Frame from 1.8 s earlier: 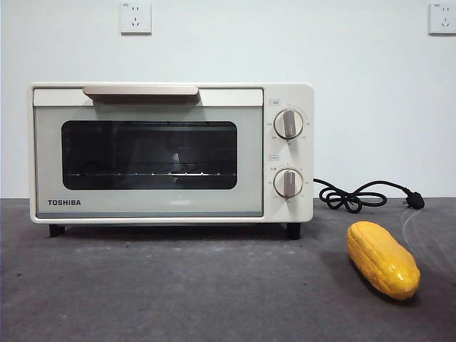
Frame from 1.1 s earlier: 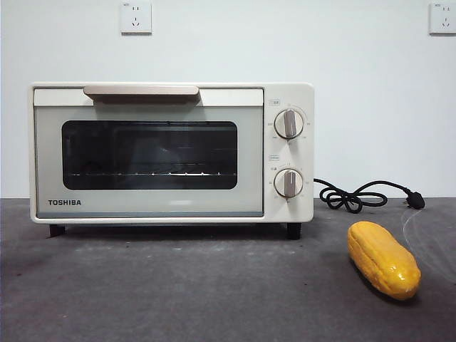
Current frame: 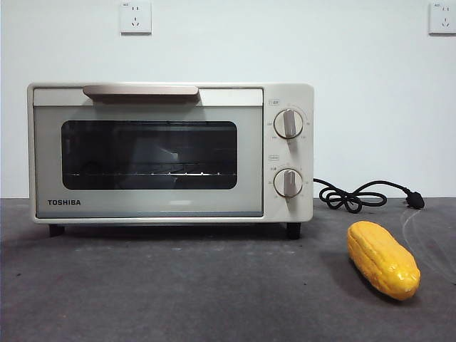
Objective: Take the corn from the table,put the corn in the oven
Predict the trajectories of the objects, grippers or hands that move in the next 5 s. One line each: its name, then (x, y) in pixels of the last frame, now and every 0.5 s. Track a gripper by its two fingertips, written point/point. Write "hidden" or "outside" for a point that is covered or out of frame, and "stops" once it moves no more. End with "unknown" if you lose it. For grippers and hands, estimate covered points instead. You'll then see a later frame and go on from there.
yellow corn cob: (383, 260) (383, 260) (383, 260) (383, 260) (387, 258) (395, 219) (375, 87) (391, 12) (396, 12) stops
oven door with glass window: (149, 152) (149, 152) (149, 152) (149, 152) (149, 152) (149, 152) (149, 152) (149, 152) (148, 152) (144, 154) (137, 179)
left gripper: outside outside outside outside outside outside outside (133, 54)/(137, 51) (136, 87)/(140, 85) (120, 98)/(125, 96) (68, 118)/(76, 115)
right gripper: outside outside (334, 202)/(411, 206) (332, 266)/(409, 258) (363, 273)/(406, 256) (371, 236)/(413, 218) (345, 95)/(398, 83) (357, 6)/(403, 10) (364, 7)/(408, 12) (365, 9)/(408, 13) (369, 6)/(403, 19)

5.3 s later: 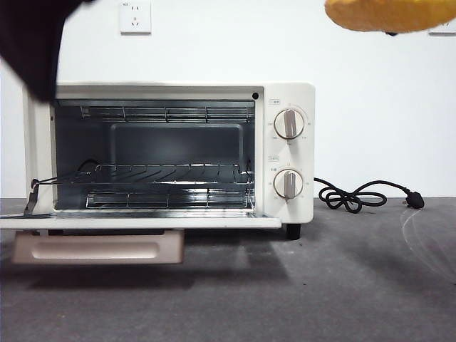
yellow corn cob: (393, 7) hidden (114, 14) (111, 42) (105, 91) (143, 123) (166, 143) (167, 151) (168, 163) stops
right gripper: (378, 0)/(392, 35) outside outside (99, 72)/(130, 41) (100, 113)/(124, 80) (139, 142)/(157, 111) (161, 160)/(177, 130) (161, 168)/(180, 135) (158, 178)/(188, 128) (155, 168)/(188, 118) (161, 147)/(201, 91)

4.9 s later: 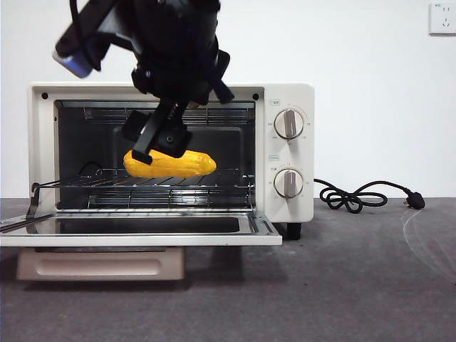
yellow corn cob: (170, 163) (170, 163) (170, 163) (170, 163) (170, 163) (170, 163) (170, 163) (170, 163) (173, 158) (179, 153) (182, 159)
oven door with glass window: (139, 232) (139, 232) (139, 232) (139, 232) (139, 232) (139, 232) (139, 232) (139, 232) (140, 204) (143, 152) (149, 152)
right gripper: (152, 155)/(190, 105) (182, 126)/(228, 57) outside outside outside outside outside outside outside outside outside

